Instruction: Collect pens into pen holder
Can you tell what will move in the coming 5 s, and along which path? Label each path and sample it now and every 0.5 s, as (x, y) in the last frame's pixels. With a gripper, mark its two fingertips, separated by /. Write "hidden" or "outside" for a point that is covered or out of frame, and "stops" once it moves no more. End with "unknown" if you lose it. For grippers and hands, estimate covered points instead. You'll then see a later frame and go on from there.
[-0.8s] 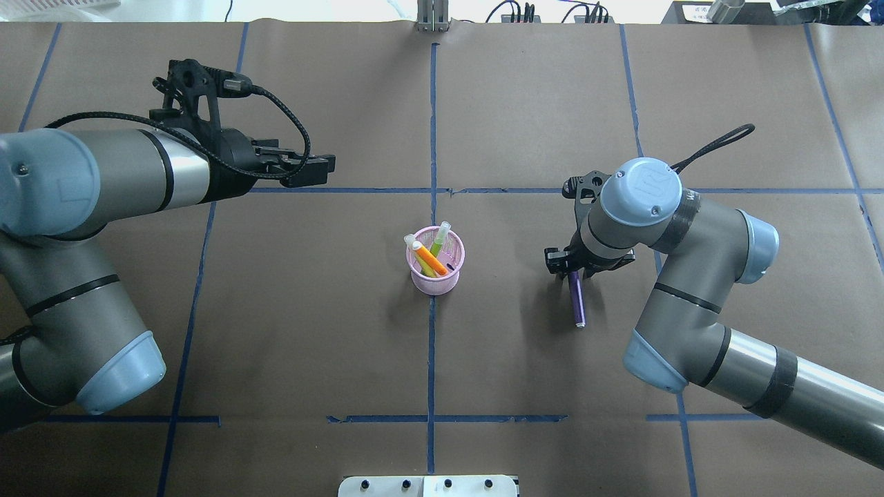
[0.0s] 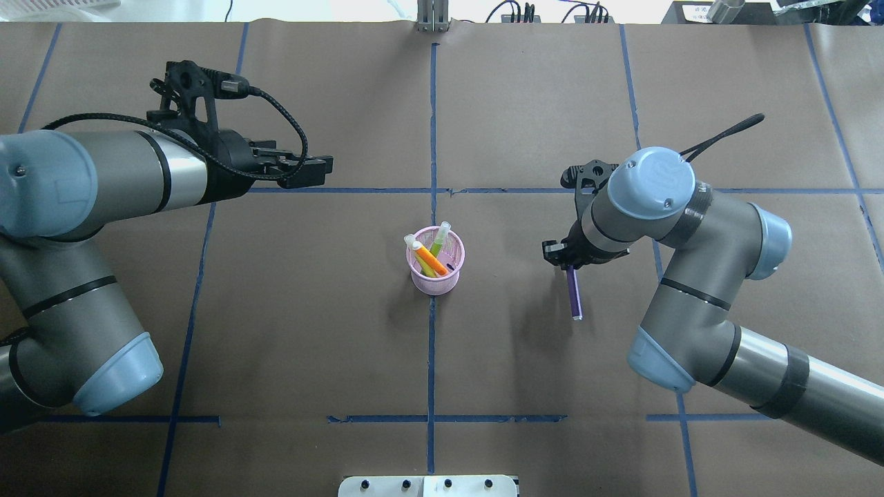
purple pen: (572, 286) (541, 229) (506, 191) (468, 198) (446, 207) (438, 219) (439, 231) hidden hidden hidden (442, 254)
robot's left gripper: (278, 149)/(329, 163) (255, 166)/(305, 180) (196, 160)/(247, 174) (130, 152)/(181, 169) (112, 161)/(163, 177) (109, 165)/(159, 181) (110, 166)/(160, 182) (111, 167)/(161, 183) (108, 164)/(159, 179) (50, 138)/(102, 152) outside
robot's right gripper: (565, 265)/(574, 265) (544, 215)/(554, 215) (497, 162)/(508, 161) (463, 180)/(475, 178) (439, 187)/(450, 184) (433, 198)/(444, 195) (435, 216)/(445, 213) (427, 226)/(451, 216) (405, 230)/(460, 207) (451, 189)/(508, 165) (618, 141)/(675, 122)

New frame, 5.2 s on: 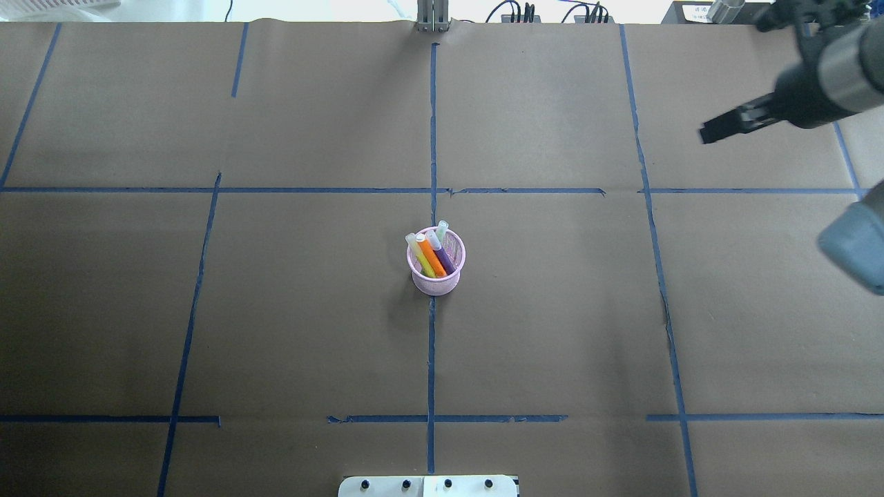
robot's right gripper: (710, 138)/(766, 119) (863, 173)/outside outside outside outside outside outside stops

